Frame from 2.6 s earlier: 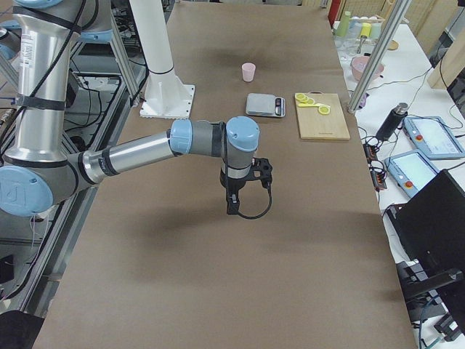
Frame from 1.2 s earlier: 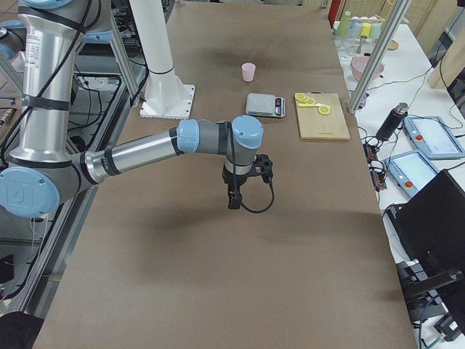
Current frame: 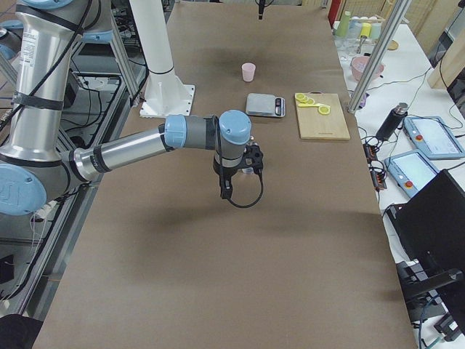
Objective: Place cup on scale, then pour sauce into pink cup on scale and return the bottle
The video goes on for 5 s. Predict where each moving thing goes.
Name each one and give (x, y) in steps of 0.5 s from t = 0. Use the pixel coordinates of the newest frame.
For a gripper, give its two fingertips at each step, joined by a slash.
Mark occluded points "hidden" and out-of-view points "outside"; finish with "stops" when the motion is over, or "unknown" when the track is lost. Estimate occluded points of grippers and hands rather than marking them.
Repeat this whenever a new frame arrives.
pink cup: (248, 72) (248, 72) (248, 72) (249, 72) (249, 72) (249, 73) (252, 75) (260, 83) (265, 90) (264, 95) (264, 95)
robot's left gripper: (260, 15)/(259, 21) (249, 41)/(249, 48) (244, 55)/(243, 61) (246, 59)/(245, 65) (247, 63)/(246, 69) (247, 67)/(247, 68) (250, 69)/(250, 69) (260, 78)/(260, 79) (262, 86)/(262, 87) (261, 90)/(262, 90) (259, 71)/(261, 78)
robot's right gripper: (220, 172)/(224, 195) (221, 172)/(224, 195) (221, 172)/(224, 195) (221, 172)/(224, 195) (221, 171)/(224, 195) (221, 171)/(225, 194) (221, 171)/(225, 194) (222, 170)/(227, 193) (222, 170)/(227, 193) (223, 169)/(227, 192) (224, 167)/(230, 189)

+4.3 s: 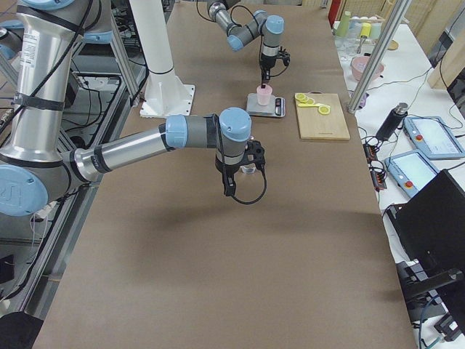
robot's left gripper: (262, 90)/(262, 90) (261, 81)/(262, 87) (260, 54)/(262, 62) (267, 36)/(269, 44) (274, 24)/(274, 33) (276, 21)/(276, 30) stops
robot's right gripper: (223, 169)/(227, 192) (223, 169)/(228, 192) (225, 159)/(235, 178) (225, 149)/(239, 165) (229, 159)/(244, 174) (236, 161)/(250, 174) (239, 154)/(253, 166) (243, 157)/(256, 167) (244, 154)/(258, 164) stops

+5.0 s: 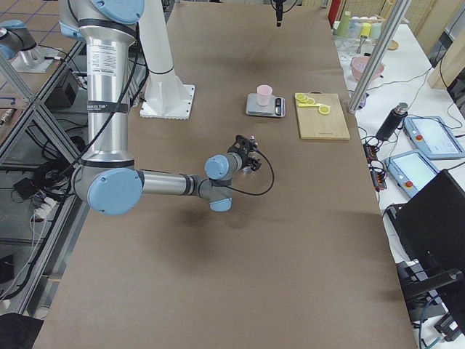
clear glass sauce bottle: (250, 158) (254, 153) (258, 149) (255, 138) (251, 126) (247, 113) (248, 112) (251, 111) (255, 110) (258, 109) (260, 108)
robot's left gripper: (276, 20)/(277, 29) (276, 20)/(277, 29) (277, 18)/(277, 27) (279, 11)/(277, 20) (282, 4)/(279, 14) (284, 1)/(280, 10) (282, 1)/(278, 9) stops
robot's right gripper: (245, 152)/(259, 161) (247, 151)/(258, 159) (253, 145)/(264, 153) (260, 128)/(270, 135) (252, 112)/(261, 117) (245, 110)/(254, 113) (245, 111)/(255, 113) (251, 112)/(260, 113) (254, 110)/(264, 109) (256, 112)/(266, 110) (258, 110)/(269, 108)

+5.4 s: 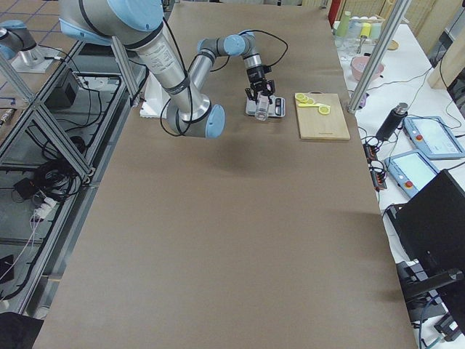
clear glass sauce bottle: (262, 107) (264, 105) (266, 104) (267, 103) (268, 101) (268, 103) (268, 112) (269, 121) (269, 131) (269, 140) (269, 149)
robot's right gripper: (259, 109)/(271, 106) (260, 109)/(272, 105) (262, 107)/(274, 102) (263, 107)/(275, 102) (264, 107)/(276, 102) (261, 107)/(273, 102) (259, 112)/(270, 110) (265, 120)/(276, 122) (267, 129)/(278, 135) (266, 138)/(278, 144) (266, 144)/(277, 152)

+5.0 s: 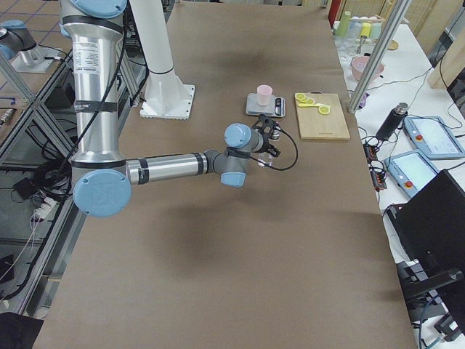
clear glass sauce bottle: (269, 149) (269, 156) (269, 162) (268, 167) (266, 172) stops
robot's right gripper: (266, 144)/(277, 152) (266, 143)/(277, 151) (266, 155)/(278, 163) (265, 162)/(277, 170) (263, 164)/(277, 174) (255, 169)/(271, 181) (248, 190)/(263, 205) (258, 212)/(270, 232) (284, 227)/(290, 251) (293, 220)/(294, 244) (282, 226)/(290, 251)

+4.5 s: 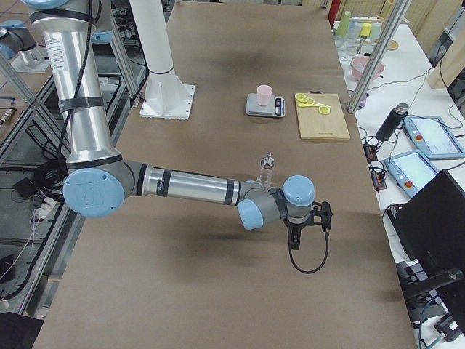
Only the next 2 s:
robot's left gripper: outside/(277, 7) (279, 1)/(275, 8) outside/(271, 5) outside/(267, 5) outside/(267, 5)
robot's right gripper: (294, 221)/(294, 245) (283, 225)/(290, 250) (268, 227)/(276, 253) (256, 229)/(261, 255) (256, 228)/(261, 254)

